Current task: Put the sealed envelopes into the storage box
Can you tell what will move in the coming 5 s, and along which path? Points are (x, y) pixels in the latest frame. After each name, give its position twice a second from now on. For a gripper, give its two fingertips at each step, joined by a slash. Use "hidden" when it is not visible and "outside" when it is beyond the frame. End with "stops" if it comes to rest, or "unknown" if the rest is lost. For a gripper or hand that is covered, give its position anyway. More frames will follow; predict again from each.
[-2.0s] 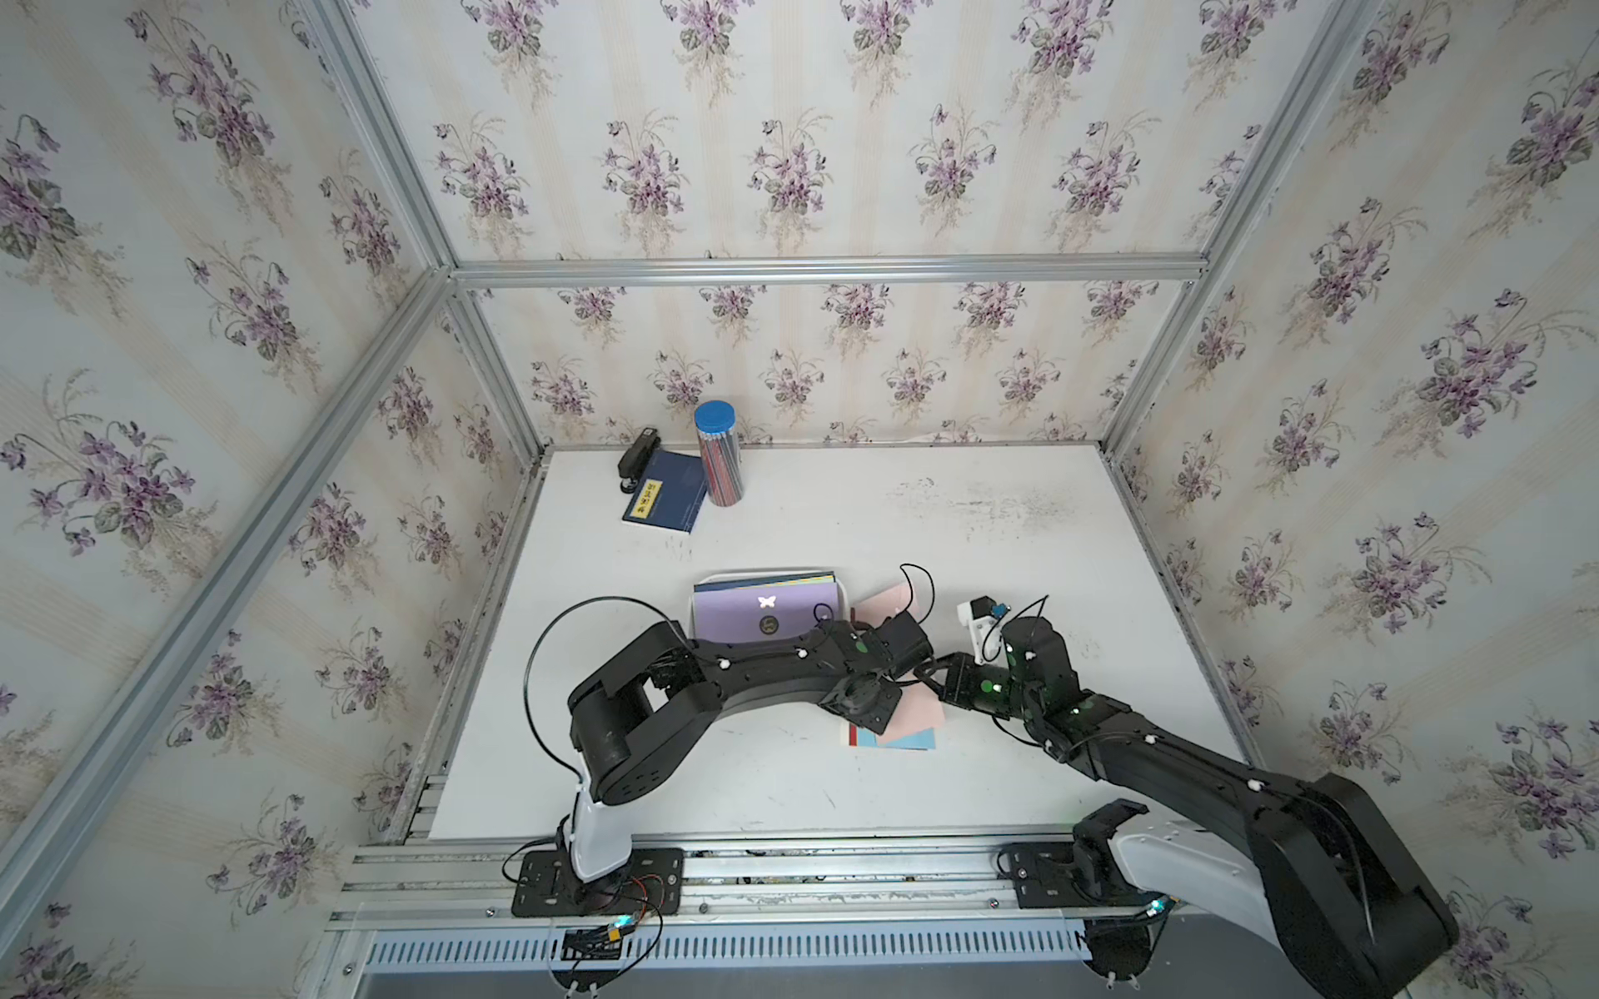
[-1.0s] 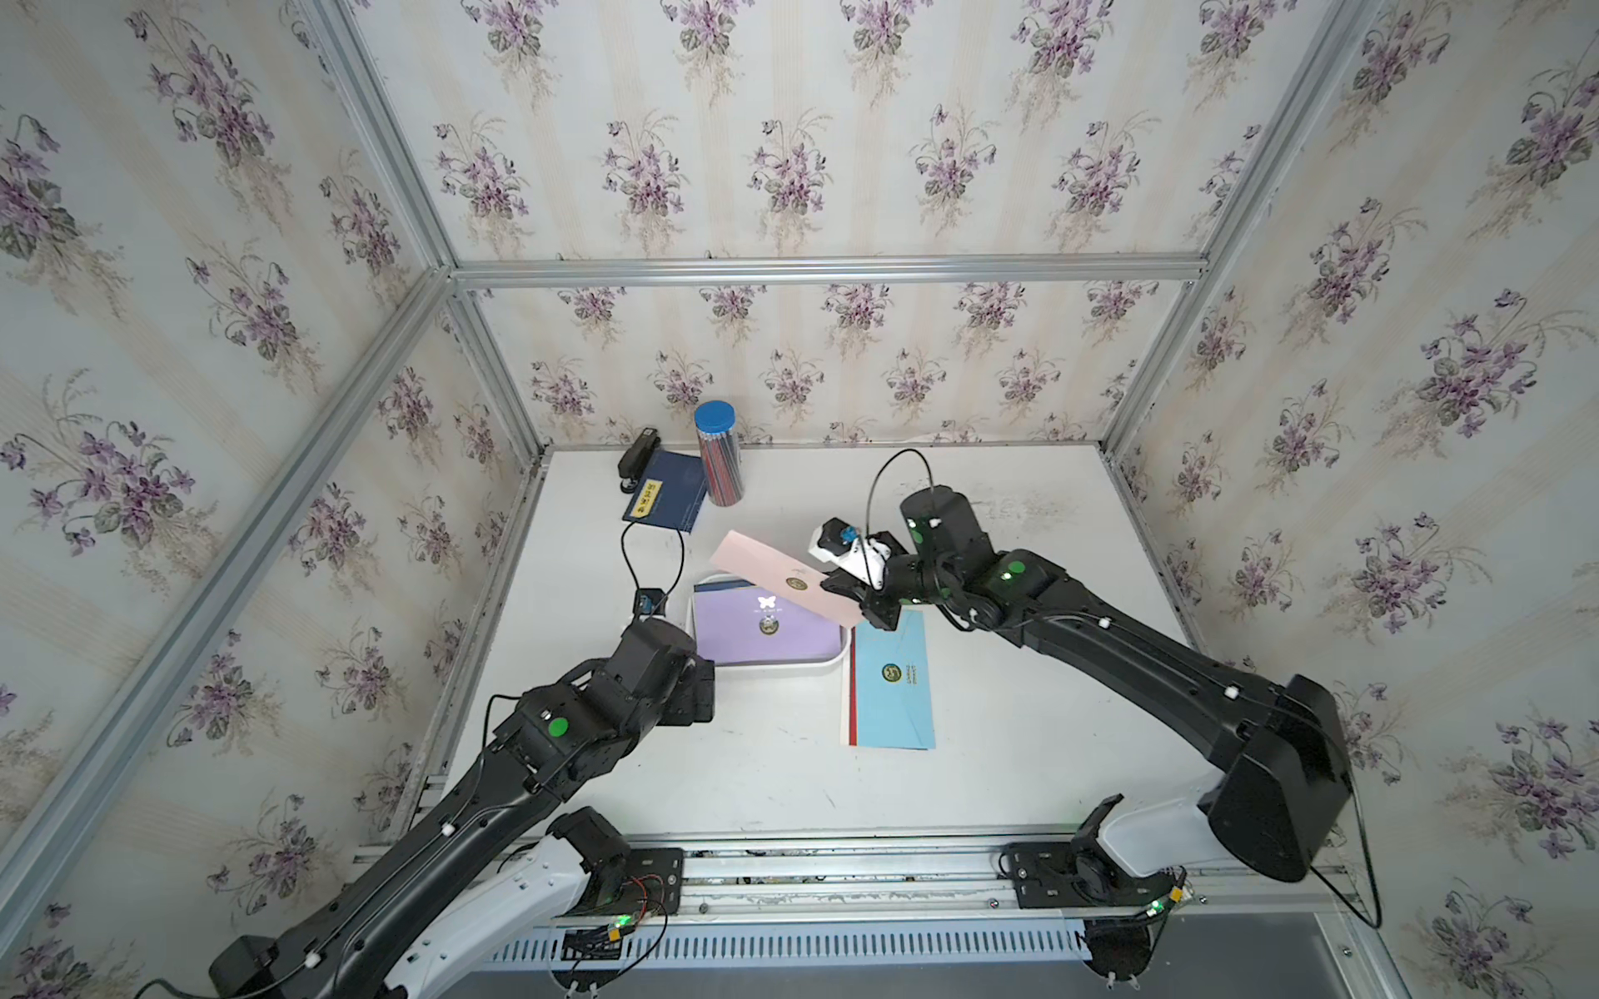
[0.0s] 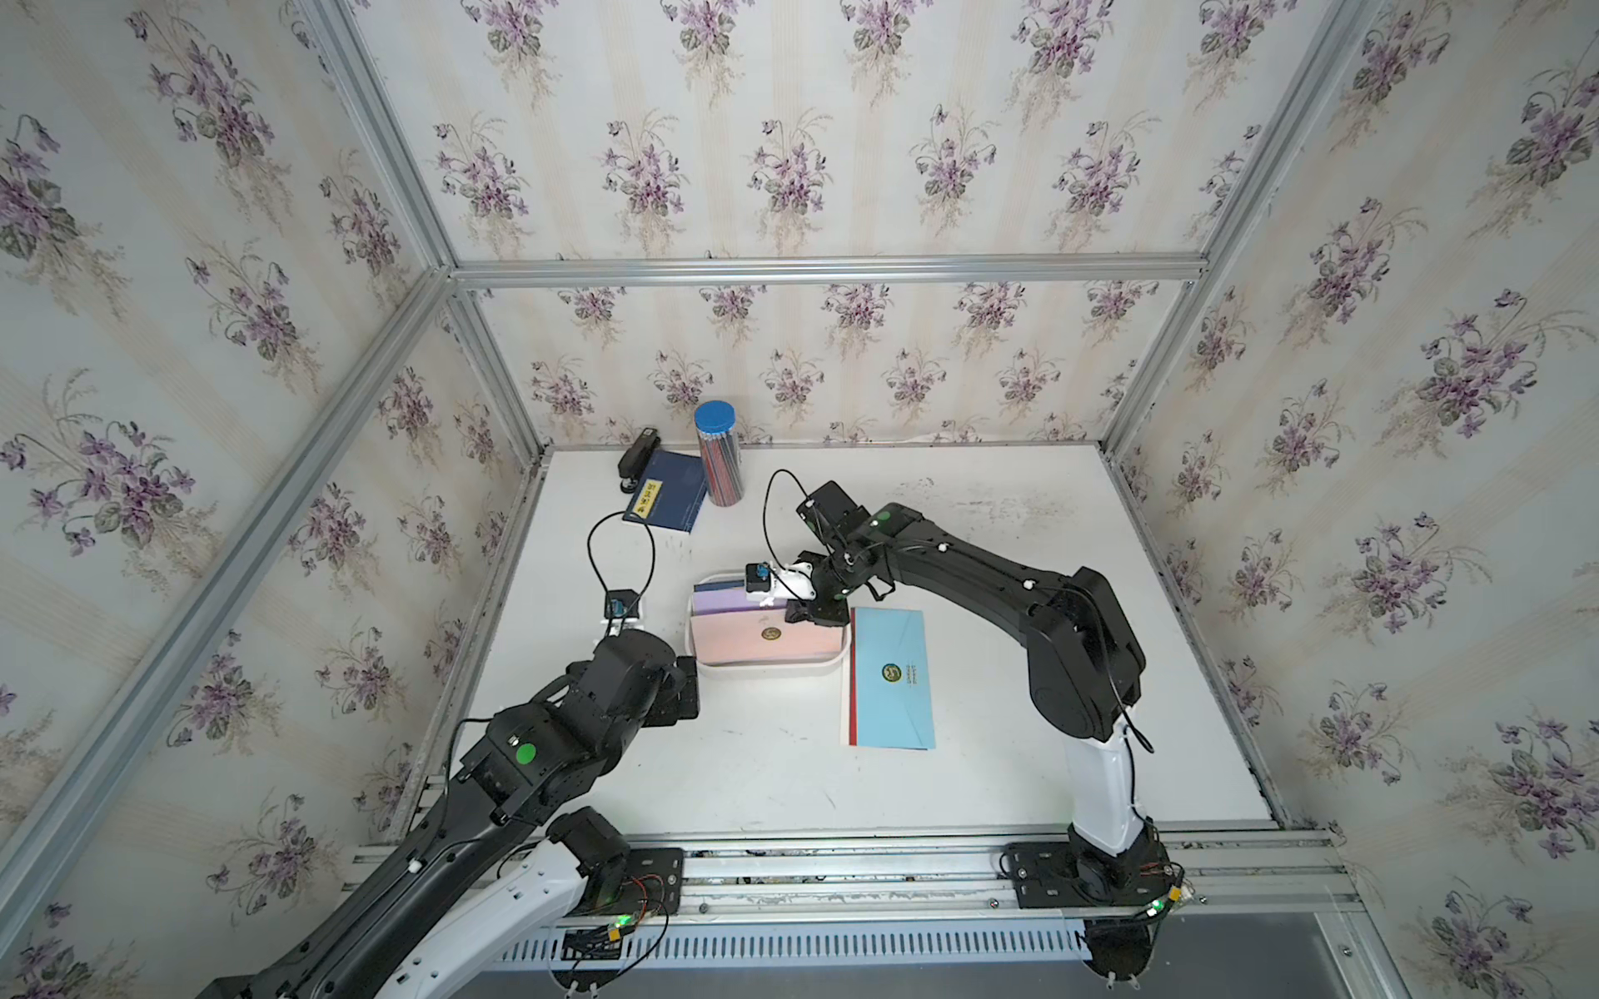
light blue envelope: (892, 677) (892, 677) (892, 677) (892, 677) (892, 677) (892, 674) (890, 666) (888, 664) (894, 657) (907, 633) (895, 587)
robot's left gripper: (618, 668)/(691, 664) (623, 670)/(696, 668) (728, 682)/(753, 690) (858, 704)/(859, 705) (866, 709)/(867, 710) (862, 713)/(863, 713) (862, 712)/(863, 713) (862, 712)/(863, 712) (867, 708)/(867, 708) (858, 703)/(867, 708) (730, 662)/(783, 676)
robot's right gripper: (789, 619)/(788, 613) (791, 573)/(795, 556) (896, 586)/(913, 579) (939, 666)/(956, 669) (935, 681)/(952, 686) (918, 682)/(933, 688) (911, 667)/(924, 675) (912, 675)/(922, 683) (911, 676)/(919, 683) (916, 655)/(916, 656) (919, 582)/(921, 582)

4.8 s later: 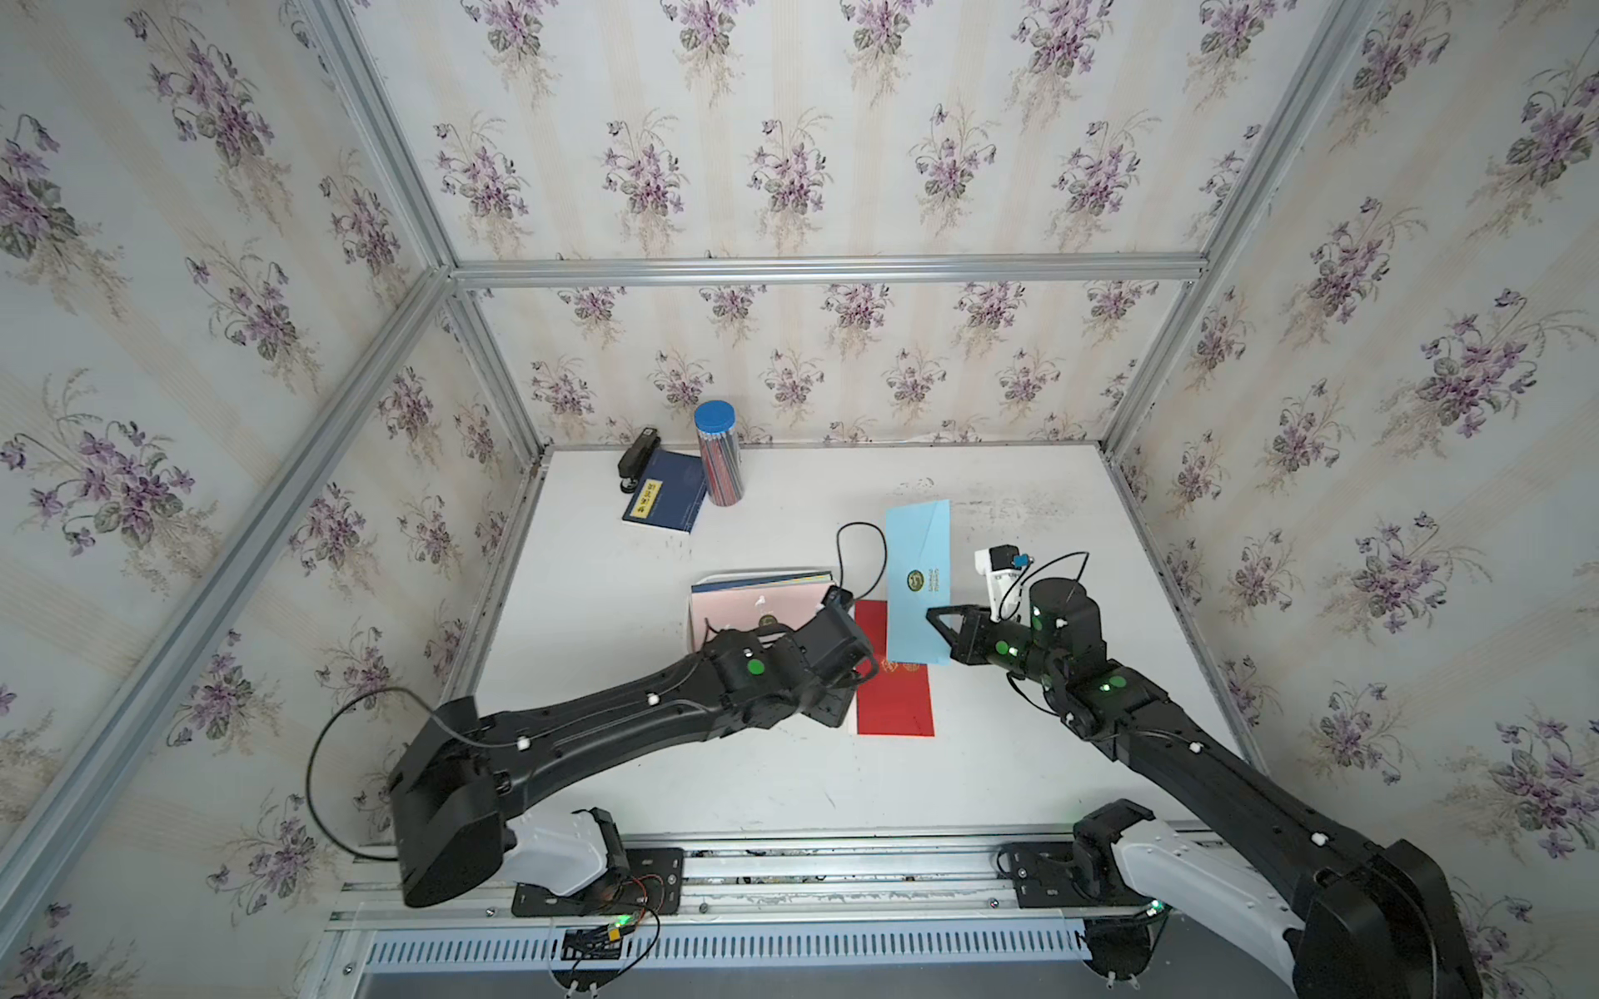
light blue envelope: (917, 582) (862, 594) (808, 605) (764, 622) stops
robot's left gripper: (803, 668)/(845, 687) (646, 666)/(718, 672) (614, 672)/(688, 673) (615, 669)/(689, 670) (615, 669)/(690, 671) (619, 670)/(693, 673) (764, 680)/(776, 685) (866, 693)/(866, 693) (856, 703)/(856, 704) stops
robot's right gripper: (928, 613)/(929, 613) (854, 573)/(855, 572) (802, 593)/(803, 591) (804, 617)/(804, 615) (800, 621)/(799, 603) (810, 554)/(820, 533) (918, 609)/(938, 607) (930, 659)/(948, 661) (926, 670)/(944, 675) (911, 672)/(928, 678) (903, 661)/(918, 668)

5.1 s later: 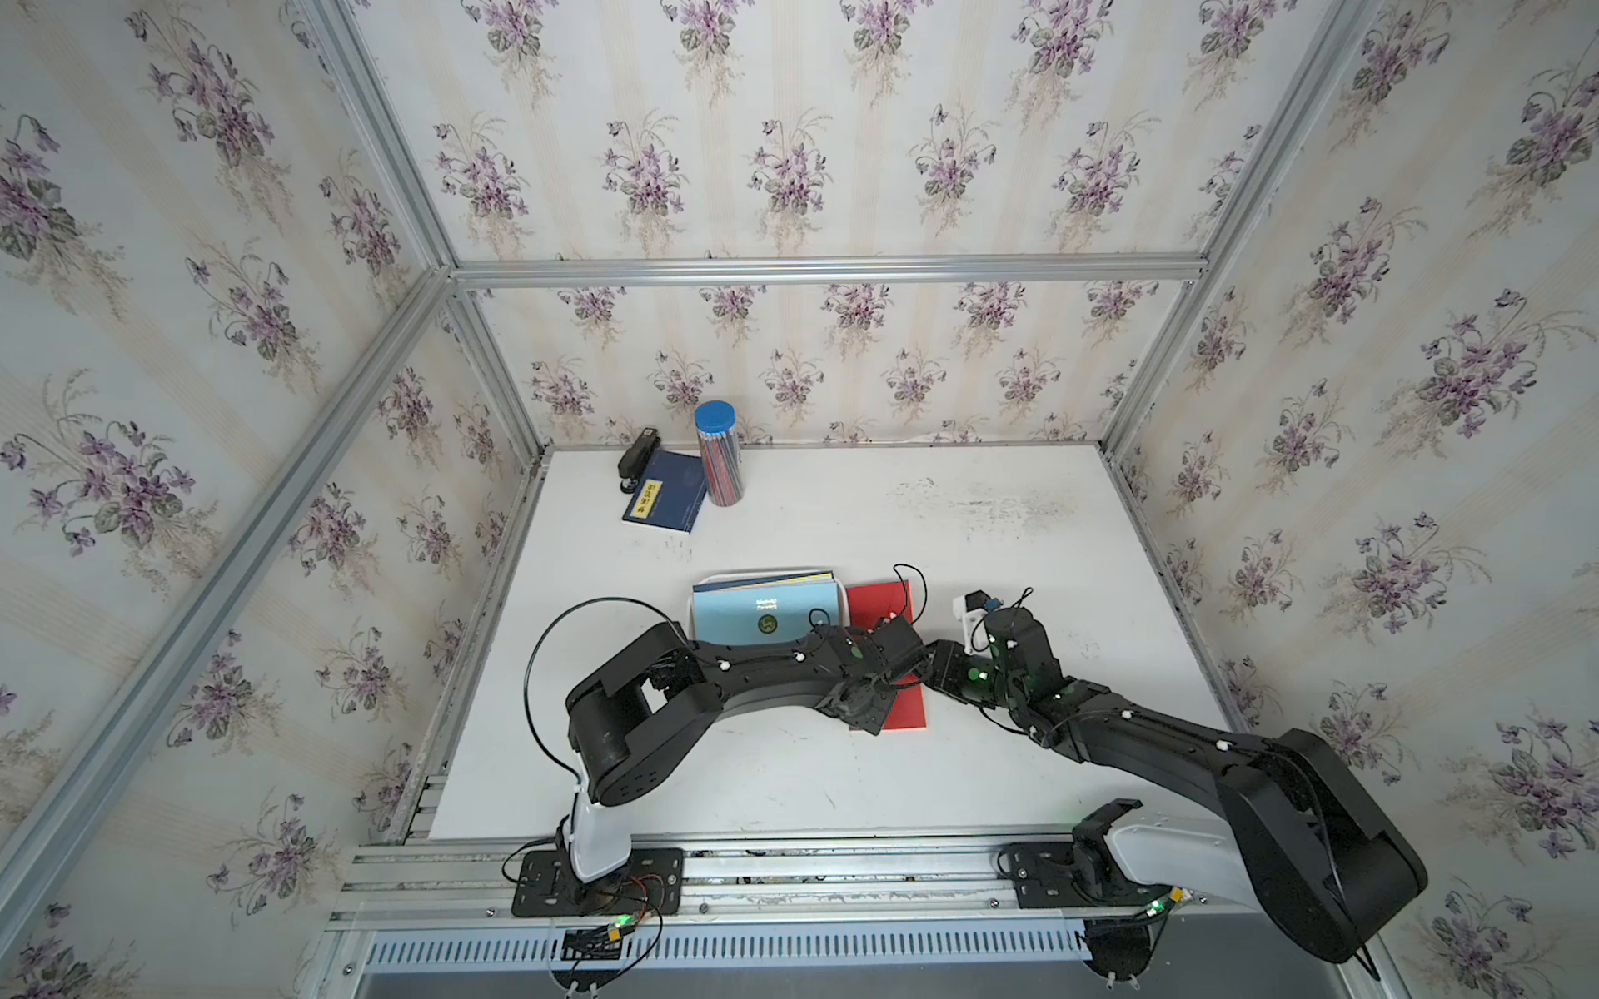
red envelope: (884, 657) (884, 657) (887, 657) (890, 657) (878, 618) (866, 578) (812, 562) (767, 599) (767, 628) stops
robot's left gripper: (857, 708)/(857, 708) (857, 708)/(857, 708) (857, 708)/(857, 708) (860, 706)/(860, 706) (861, 704)/(862, 705) (797, 653)/(845, 672) (650, 666)/(717, 666) (628, 673)/(697, 669) stops
robot's right gripper: (903, 659)/(917, 666) (906, 667)/(917, 672) (907, 672)/(916, 672) (900, 678)/(909, 677) (907, 665)/(908, 665) (927, 617)/(928, 616) (854, 582)/(855, 581) (813, 597)/(813, 596) (801, 622)/(801, 620) (789, 620)/(787, 608) (780, 566)/(784, 547)

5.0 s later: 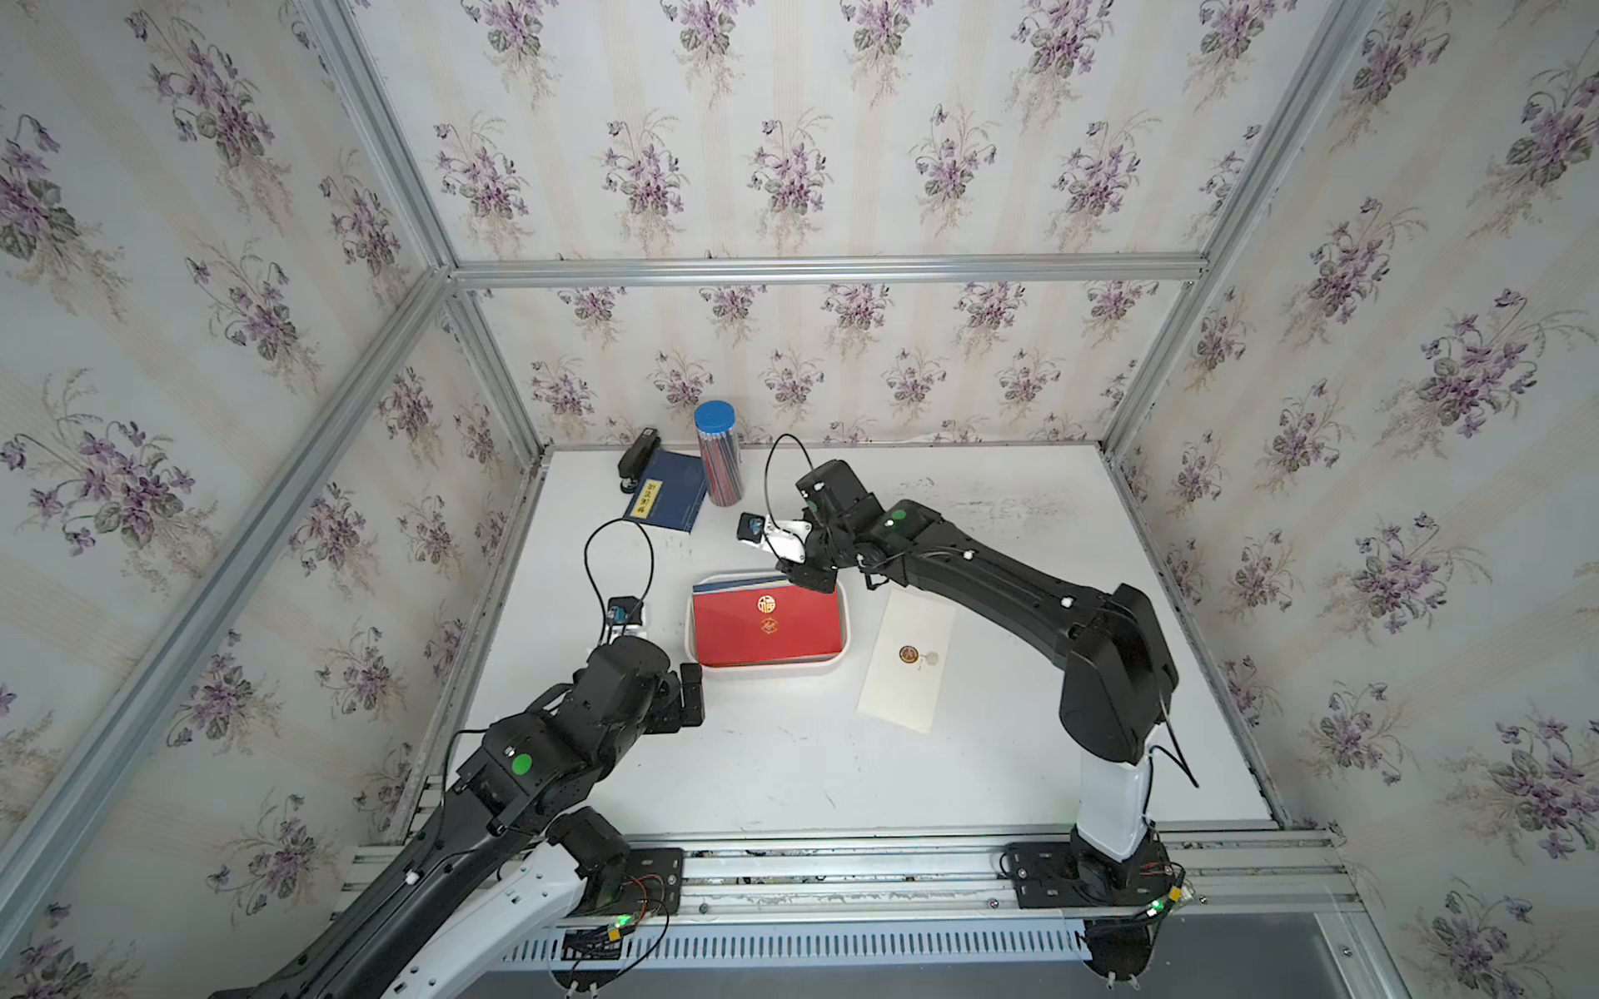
robot's left gripper: (629, 675)/(700, 671) (732, 682)/(773, 693) (864, 676)/(887, 688) (860, 696)/(886, 708) (902, 717)/(927, 731) (884, 701)/(896, 706) (879, 695)/(888, 698) (879, 694)/(888, 698) (878, 696)/(886, 699) (881, 689)/(902, 697) (866, 641)/(900, 653)
robot's right gripper: (780, 566)/(784, 547) (931, 585)/(952, 582) (969, 649)/(991, 654) (971, 658)/(994, 665) (975, 658)/(996, 667) (955, 655)/(974, 662) (946, 652)/(962, 658) (935, 651)/(950, 657) (929, 653)/(943, 660) (942, 637)/(958, 644) (953, 635)/(970, 642)

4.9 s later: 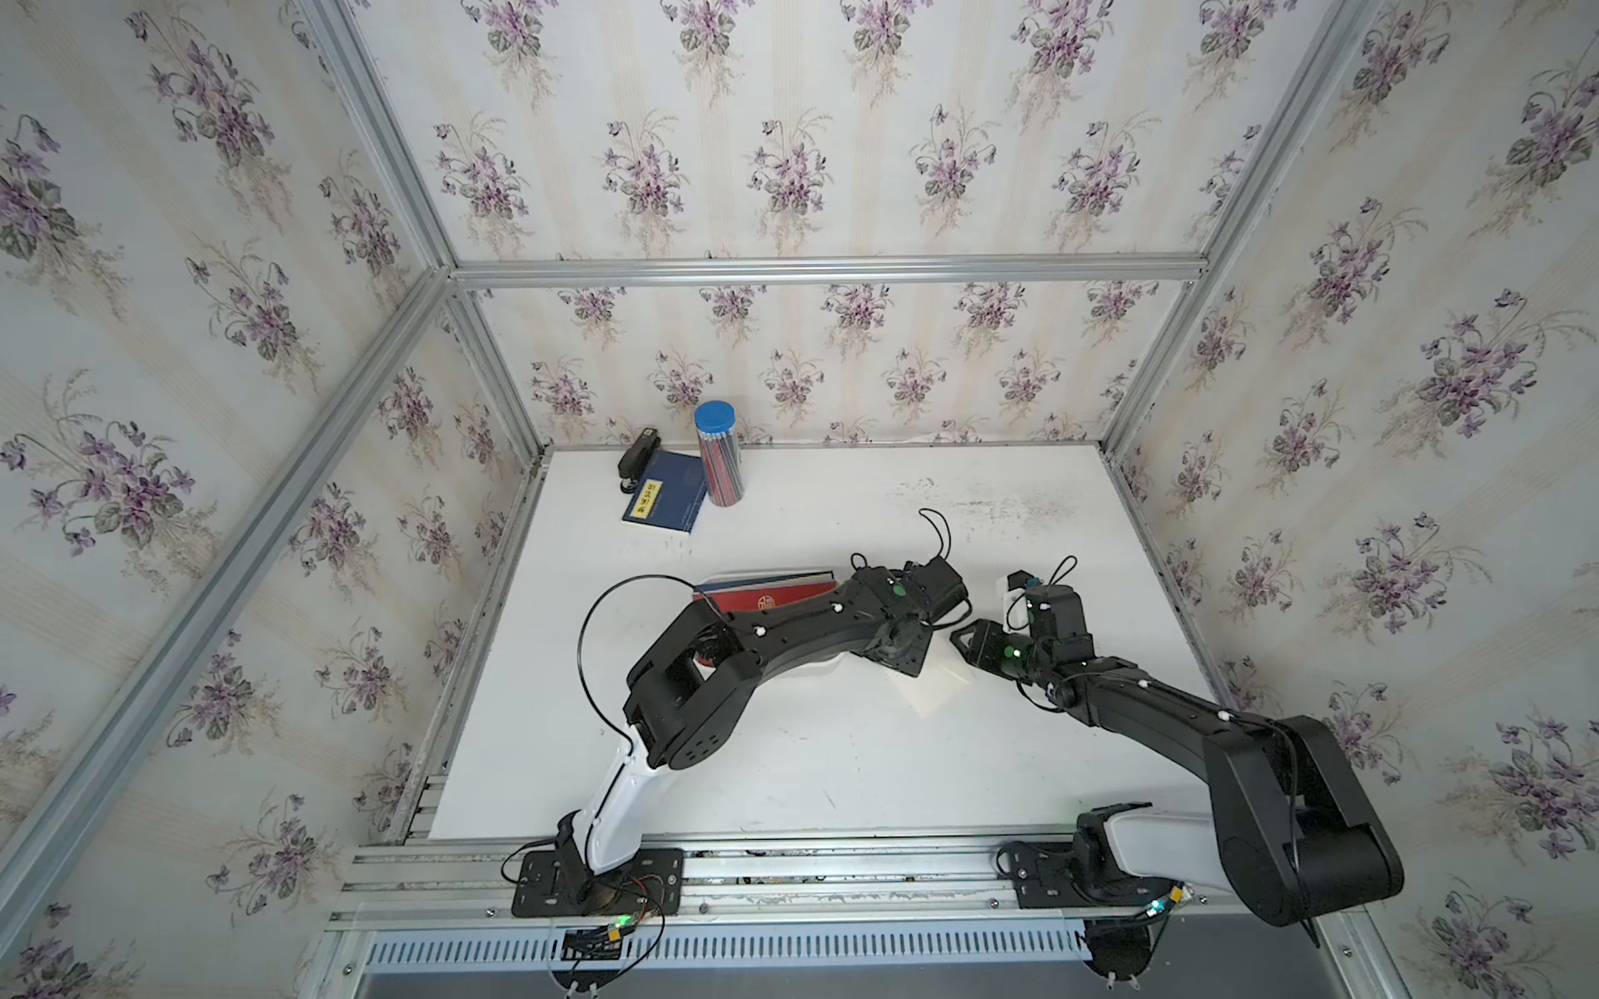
cream envelope with wax seal: (907, 644) (918, 652) (944, 675) stops
robot's left gripper: (874, 645)/(907, 657) (870, 640)/(904, 651) (917, 659)/(951, 681) (887, 675)/(926, 689) (908, 671)/(946, 679) (911, 665)/(949, 668) (895, 676)/(936, 672) (913, 672)/(952, 663) stops
robot's right gripper: (952, 636)/(969, 643) (957, 640)/(974, 646) (976, 644)/(993, 652) (979, 656)/(998, 665) (967, 654)/(983, 662) stops

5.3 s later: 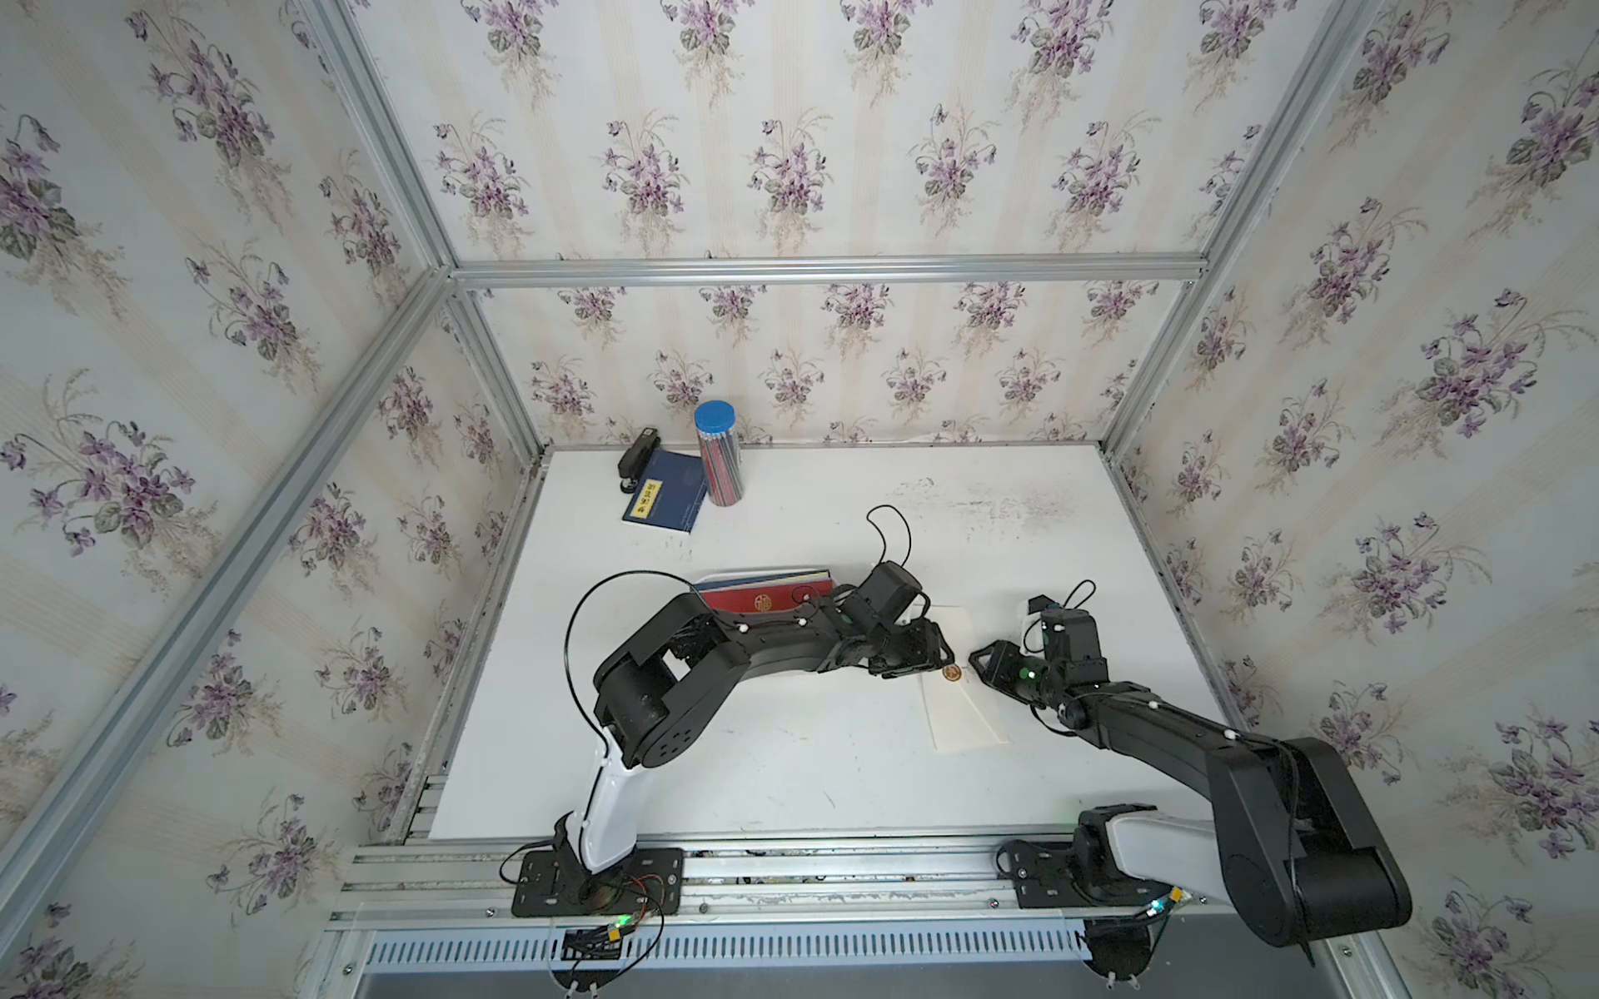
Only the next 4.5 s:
cream envelope with wax seal: (954, 677) (954, 672) (952, 646) (919, 620) (918, 617) (918, 614) (860, 569) (772, 569) (760, 598) (761, 613)
robot's left gripper: (927, 665)/(955, 659) (941, 655)/(955, 652) (951, 634)/(952, 634) (901, 610)/(902, 611) (896, 604)/(896, 605) (895, 606)/(896, 606) (675, 616)/(735, 607) (573, 654)/(650, 646) stops
robot's right gripper: (970, 660)/(986, 668) (970, 668)/(985, 677) (972, 640)/(990, 649) (968, 624)/(977, 615) (948, 647)/(950, 630) (944, 621)/(944, 620) (876, 575)/(877, 573) (789, 564)/(789, 562) (765, 589)/(765, 587) (764, 609)/(763, 607)

